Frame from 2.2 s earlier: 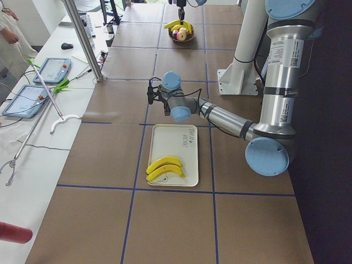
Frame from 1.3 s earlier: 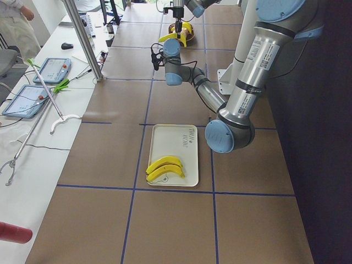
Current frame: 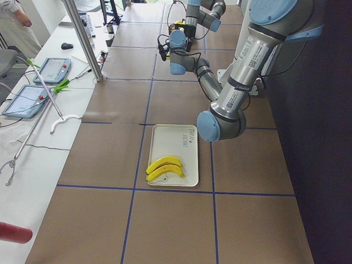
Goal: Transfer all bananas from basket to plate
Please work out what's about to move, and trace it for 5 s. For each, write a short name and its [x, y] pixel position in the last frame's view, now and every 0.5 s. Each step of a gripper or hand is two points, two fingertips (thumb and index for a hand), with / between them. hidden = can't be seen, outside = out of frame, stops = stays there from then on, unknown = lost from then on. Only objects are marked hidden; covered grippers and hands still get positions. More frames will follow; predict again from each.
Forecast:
yellow banana: [178, 56] [179, 56] [179, 62] [175, 79] [171, 97] [168, 113] [169, 125] [170, 136] [169, 146] [168, 149] [168, 150]
person's left-side hand: [30, 23]/[28, 26] [23, 34]/[20, 37] [19, 39]/[16, 43] [21, 34]/[19, 38] [24, 28]/[22, 32] [26, 24]/[24, 28] outside outside outside outside outside
robot's left gripper: [179, 62]/[175, 48] [179, 63]/[175, 50] [178, 60]/[176, 53] [178, 60]/[176, 55] [172, 72]/[171, 68] [165, 122]/[163, 117] [165, 135]/[163, 130] [166, 141]/[164, 136] [166, 149]/[164, 144] [162, 155]/[159, 148] [161, 145]/[156, 131]
robot's right gripper: [186, 58]/[185, 58] [187, 59]/[186, 59] [187, 59]/[186, 59] [188, 54]/[186, 55] [184, 45]/[183, 46] [175, 37]/[174, 34] [174, 33]/[173, 30] [174, 33]/[173, 30] [175, 35]/[174, 31] [175, 35]/[174, 31] [179, 33]/[177, 28]

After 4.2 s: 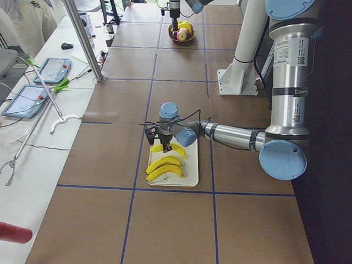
person's left-side hand: outside outside outside outside outside outside outside outside [6, 24]/[4, 29] [13, 25]/[11, 29] [20, 25]/[18, 30]
robot's left gripper: [165, 151]/[163, 146] [160, 155]/[157, 145] [161, 138]/[157, 124] [162, 135]/[158, 121] stops
robot's right gripper: [175, 35]/[174, 31] [176, 34]/[175, 30] [182, 30]/[179, 25] [187, 26]/[183, 20] [186, 26]/[183, 20] [183, 23]/[180, 19] [182, 24]/[181, 20] [180, 25]/[180, 21] [181, 27]/[181, 23] stops

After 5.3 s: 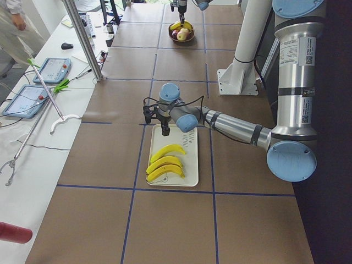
yellow banana: [181, 25] [180, 20] [178, 15] [178, 27] [178, 39] hidden hidden hidden hidden hidden hidden
person's left-side hand: [25, 26]/[22, 30] [20, 32]/[17, 37] [15, 39]/[12, 43] [17, 43]/[13, 47] [18, 47]/[14, 51] [19, 47]/[15, 52] [20, 46]/[16, 51] [21, 46]/[18, 50] [23, 41]/[20, 45] [26, 36]/[22, 40] [27, 33]/[24, 37]
robot's left gripper: [164, 134]/[161, 120] [164, 134]/[161, 119] [164, 133]/[161, 118] [162, 126]/[161, 111] [162, 110]/[161, 95] [168, 86]/[163, 72] [171, 72]/[166, 59] [174, 69]/[168, 57] [177, 69]/[171, 58] [179, 71]/[174, 60] [179, 71]/[174, 61]
robot's right gripper: [181, 25]/[180, 22] [180, 17]/[179, 14] [178, 15]/[176, 12] [177, 28]/[174, 26] [178, 40]/[176, 38] [180, 48]/[178, 46] [181, 55]/[179, 53] [185, 61]/[183, 59] [186, 66]/[183, 63] stops

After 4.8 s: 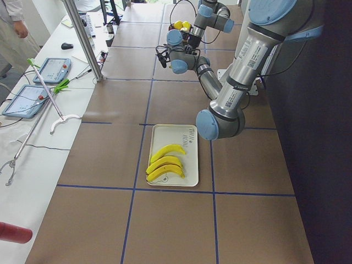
yellow banana: hidden hidden hidden [181, 66] [181, 68] [180, 76] [178, 98] [176, 120] [174, 130] [173, 135] [172, 140]
person's left-side hand: [27, 33]/[24, 37] outside outside outside outside [21, 24]/[18, 28] outside outside outside outside outside
person's right-side hand: outside outside outside [38, 9]/[40, 13] [39, 7]/[42, 10] [39, 5]/[42, 8] [35, 6]/[38, 10] [31, 7]/[35, 11] [29, 7]/[33, 11] stops
robot's left gripper: [179, 71]/[174, 60] [177, 69]/[174, 63] [178, 69]/[175, 63] [179, 69]/[176, 65] [179, 71]/[177, 67] [178, 76]/[175, 71] [169, 95]/[167, 90] [166, 124]/[164, 119] [166, 141]/[163, 136] [160, 146]/[157, 141] [157, 156]/[152, 142]
robot's right gripper: [186, 66]/[183, 63] [186, 66]/[183, 63] [186, 66]/[184, 63] [186, 66]/[184, 63] [188, 65]/[184, 61] [188, 59]/[183, 55] [186, 51]/[182, 45] [181, 41]/[177, 35] [180, 33]/[175, 28] [180, 32]/[174, 27] [179, 30]/[174, 25]

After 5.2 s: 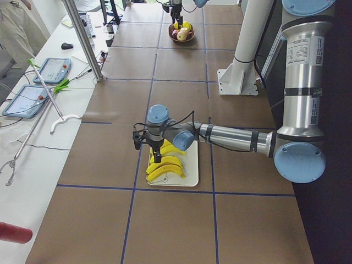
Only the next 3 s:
person's right-side hand: [27, 6]/[30, 9] [28, 6]/[32, 9] [30, 6]/[35, 9] outside outside outside [30, 12]/[34, 15]
robot's left gripper: [156, 162]/[154, 147] [157, 184]/[161, 167] [164, 194]/[168, 175] [166, 196]/[170, 176] [166, 194]/[169, 174] [165, 195]/[169, 175] [168, 197]/[171, 178]
robot's right gripper: [179, 28]/[174, 23] [178, 15]/[173, 11] [180, 6]/[175, 2] [182, 1]/outside stops

